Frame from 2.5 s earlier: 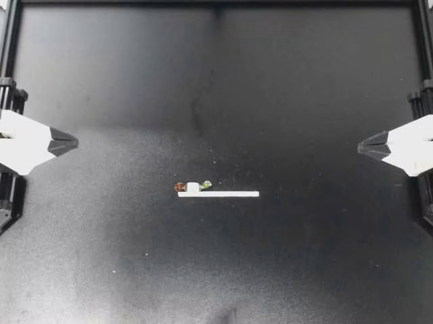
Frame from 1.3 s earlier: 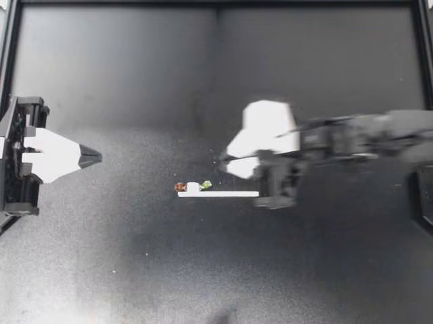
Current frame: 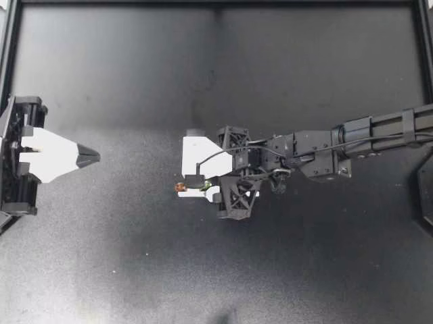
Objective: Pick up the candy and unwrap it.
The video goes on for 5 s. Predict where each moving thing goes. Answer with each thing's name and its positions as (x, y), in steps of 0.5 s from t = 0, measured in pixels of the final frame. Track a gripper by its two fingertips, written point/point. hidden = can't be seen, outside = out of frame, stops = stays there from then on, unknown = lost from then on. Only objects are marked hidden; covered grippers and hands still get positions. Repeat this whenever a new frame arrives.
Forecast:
candy in red, white and green wrapper: (193, 187) (194, 179) (195, 170) (206, 159) (194, 151) (191, 150) (190, 153) (189, 150) (191, 147) (194, 145) (196, 142)
robot's left gripper: (90, 156)/(90, 157) (89, 156)/(89, 156) (98, 148)/(98, 150) (137, 131)/(137, 165) (166, 133)/(167, 174) (170, 139)/(170, 166) (168, 153)/(168, 153) (161, 150)/(161, 150) (169, 148)/(169, 148) (166, 143)/(166, 143) (172, 140)/(172, 140)
robot's right gripper: (206, 197)/(207, 165) (207, 189)/(207, 181) (211, 174)/(211, 174) (225, 157)/(224, 157) (211, 147)/(211, 147) (209, 148)/(209, 147) (210, 148)/(210, 147) (217, 150)/(217, 149) (208, 147)/(208, 146) (221, 148)/(221, 148) (217, 147)/(217, 147)

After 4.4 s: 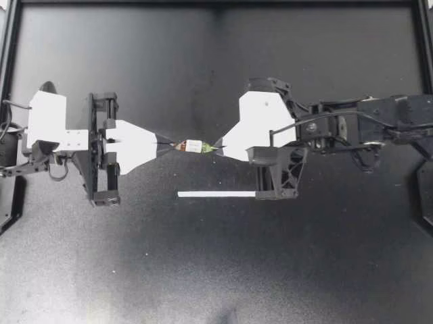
candy in red, white and green wrapper: (194, 146) (196, 143) (197, 138) (196, 144) (196, 145) (195, 146) (195, 145) (193, 145) (192, 145) (192, 148) (193, 152)
robot's left gripper: (166, 144)/(166, 144) (169, 139)/(169, 139) (174, 139)/(174, 139) (169, 142)/(169, 142) (168, 144)/(168, 144) (169, 144)/(169, 144) (169, 144)/(169, 144) (169, 142)/(169, 142) (160, 133)/(164, 157) (175, 131)/(180, 166) (183, 124)/(189, 159)
robot's right gripper: (219, 148)/(219, 147) (218, 147)/(218, 147) (217, 138)/(217, 138) (218, 165)/(218, 121) (203, 165)/(202, 120) (199, 168)/(198, 124) (196, 158)/(196, 125) (196, 142)/(196, 141) (195, 140)/(195, 140) (195, 140)/(195, 140) (198, 150)/(198, 150)

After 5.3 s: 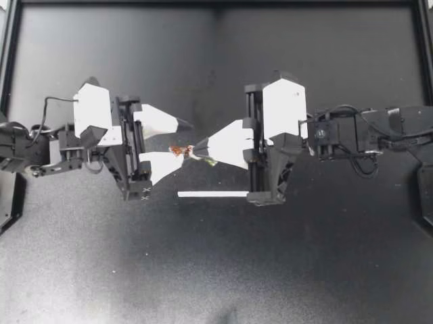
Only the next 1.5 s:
robot's left gripper: (184, 125)/(191, 158) (186, 132)/(190, 168) (189, 122)/(195, 157) (185, 119)/(193, 151)
robot's right gripper: (200, 150)/(200, 150) (205, 145)/(205, 145) (204, 148)/(204, 148) (209, 149)/(209, 149)

